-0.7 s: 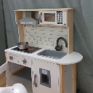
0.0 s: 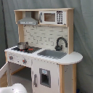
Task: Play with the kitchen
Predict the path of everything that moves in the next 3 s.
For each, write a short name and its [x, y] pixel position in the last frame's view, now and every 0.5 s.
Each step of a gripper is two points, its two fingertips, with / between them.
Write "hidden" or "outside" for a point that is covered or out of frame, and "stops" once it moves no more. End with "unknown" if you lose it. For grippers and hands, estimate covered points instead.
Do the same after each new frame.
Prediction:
white toy oven door with gray handle: [3, 83] [5, 84] [8, 84] [11, 84] [14, 83] [16, 82] [19, 81]
gripper: outside [1, 76]/[2, 84] [6, 77]/[8, 85] [10, 77]/[11, 85] [14, 77]/[14, 85] [18, 76]/[17, 83] [22, 75]/[20, 81]

